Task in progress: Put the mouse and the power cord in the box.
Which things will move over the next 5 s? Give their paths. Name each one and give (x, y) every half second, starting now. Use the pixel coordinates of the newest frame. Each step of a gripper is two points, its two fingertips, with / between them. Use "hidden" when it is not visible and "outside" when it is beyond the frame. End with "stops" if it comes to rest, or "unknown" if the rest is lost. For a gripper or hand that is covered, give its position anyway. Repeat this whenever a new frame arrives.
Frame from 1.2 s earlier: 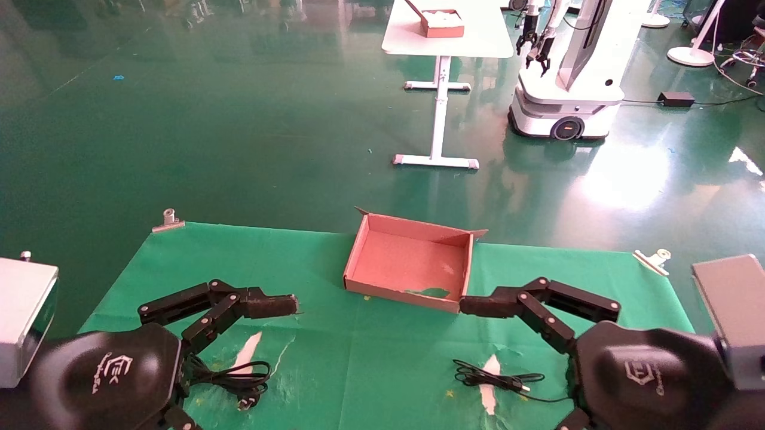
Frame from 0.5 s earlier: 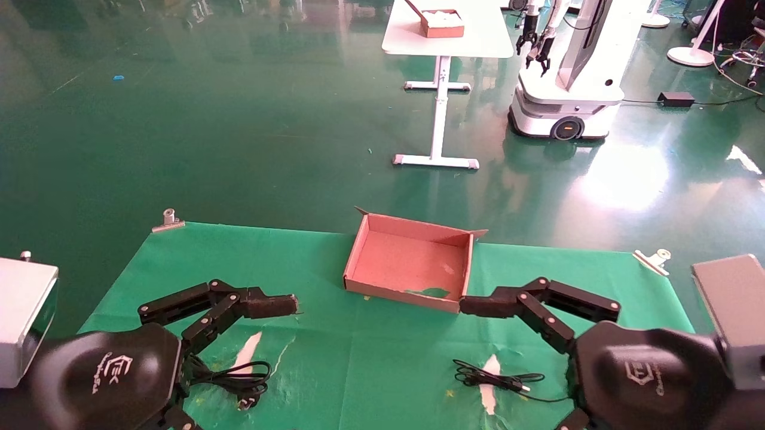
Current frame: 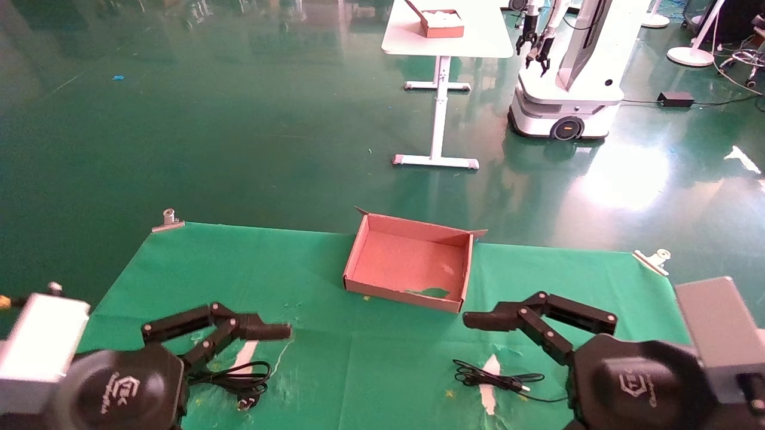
black wired mouse: (586, 386) (586, 386) (586, 386) (586, 386) (586, 386) (586, 386) (586, 386) (579, 366) (509, 276) (421, 242) (406, 265)
black bundled power cord: (227, 381) (227, 381) (227, 381) (227, 381) (228, 380) (230, 378) (233, 374) (226, 339) (260, 230) (269, 148) (259, 171)
open brown cardboard box: (409, 262) (409, 262) (409, 262) (409, 262) (409, 262) (409, 262) (409, 262) (409, 262) (399, 259) (392, 258) (392, 258)
robot's left gripper: outside/(286, 351) (271, 429)/(279, 362) (231, 388)/(241, 339) (209, 384)/(220, 337) (204, 389)/(216, 342) (207, 385)/(218, 345) (212, 377)/(218, 353) (211, 350)/(213, 342) (256, 235)/(255, 229) (276, 164)/(273, 158) (253, 181)/(250, 176)
robot's right gripper: (475, 419)/(480, 323) (503, 416)/(507, 349) (522, 391)/(524, 341) (513, 383)/(513, 335) (511, 386)/(511, 339) (509, 381)/(509, 343) (506, 371)/(506, 351) (503, 338)/(503, 332) (489, 210)/(491, 206) (434, 182)/(436, 179) (402, 244)/(404, 241)

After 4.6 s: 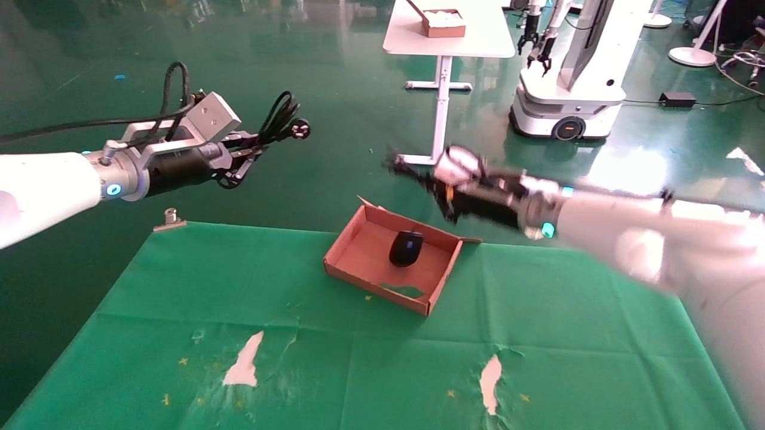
black wired mouse: (406, 247) (406, 269) (408, 271) (408, 270) (409, 269) (410, 264) stops
black bundled power cord: (263, 140) (258, 179) (302, 207) (345, 229) (387, 252) (390, 263) stops
robot's left gripper: (269, 163)/(266, 157) (252, 187)/(251, 182) (298, 219)/(298, 213) (365, 250)/(367, 244) (375, 237)/(378, 232) (379, 262)/(383, 251) (386, 305)/(385, 271) (376, 329)/(363, 274) (335, 366)/(322, 289) outside/(285, 323) outside/(285, 323)
robot's right gripper: (428, 194)/(430, 191) (400, 246)/(402, 243) (428, 208)/(434, 200) (533, 139)/(551, 114) (562, 150)/(589, 109) (555, 152)/(588, 107) (534, 155)/(570, 110) (508, 186)/(542, 135) (480, 272)/(503, 205) (466, 425)/(471, 317) (466, 425)/(471, 317)

